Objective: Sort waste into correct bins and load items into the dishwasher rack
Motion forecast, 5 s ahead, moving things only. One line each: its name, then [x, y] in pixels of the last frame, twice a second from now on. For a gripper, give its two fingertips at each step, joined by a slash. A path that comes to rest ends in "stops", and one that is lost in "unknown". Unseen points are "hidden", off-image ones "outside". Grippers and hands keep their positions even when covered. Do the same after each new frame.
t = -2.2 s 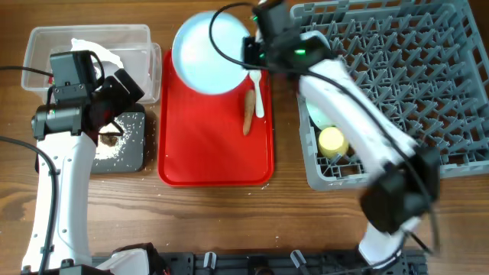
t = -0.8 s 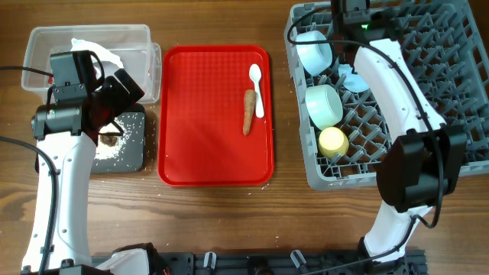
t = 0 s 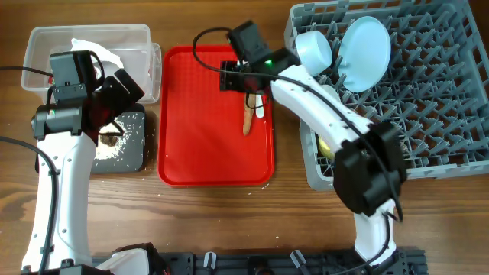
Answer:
carrot: [249, 112] [248, 112] [248, 108] [253, 83] [216, 76] [180, 97] [154, 108] [128, 120] [122, 133] stops
robot's left gripper: [102, 111]/[134, 86] [102, 111]/[134, 86] [102, 111]/[134, 86] [102, 111]/[134, 86] [102, 111]/[134, 86] [102, 107]/[134, 82] [27, 128]/[39, 85] [23, 139]/[30, 95] [27, 141]/[34, 97] [97, 98]/[128, 75] [127, 85]/[163, 72]
robot's right gripper: [224, 80]/[246, 82] [240, 100]/[258, 104] [244, 105]/[250, 106] [264, 42]/[272, 42] [193, 80]/[200, 80] [172, 88]/[178, 87] [125, 93]/[132, 90] [101, 100]/[135, 92] [141, 80]/[181, 64] [226, 58]/[253, 55] [253, 60]/[272, 62]

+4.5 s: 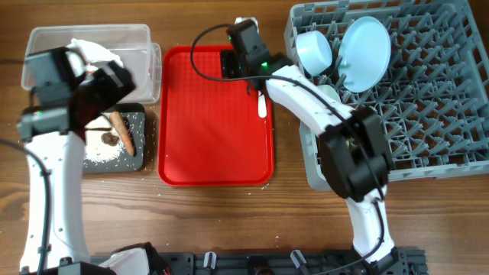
white plastic spoon: [261, 90] [261, 90] [258, 92] [252, 95] [267, 96] [332, 108] [397, 120] stops
robot's left gripper: [97, 98]/[128, 75] [127, 85]/[163, 72] stops
robot's right gripper: [226, 58]/[253, 55] [253, 60]/[272, 62] [252, 74]/[263, 75] [250, 89]/[251, 89] [281, 65]/[282, 65] [399, 100]/[400, 101] [385, 95]/[397, 129] [353, 121]/[397, 127] [362, 101]/[412, 100] [353, 138]/[395, 137] [352, 139]/[394, 138]

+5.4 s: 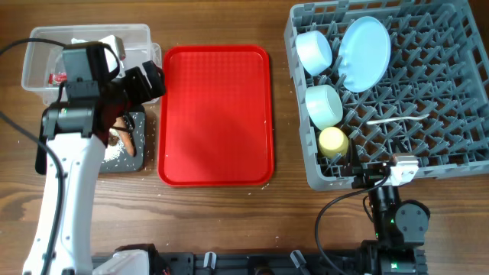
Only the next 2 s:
robot's left gripper: [126, 86]/[162, 73] [130, 140]/[167, 137] [128, 147]/[165, 144] stops

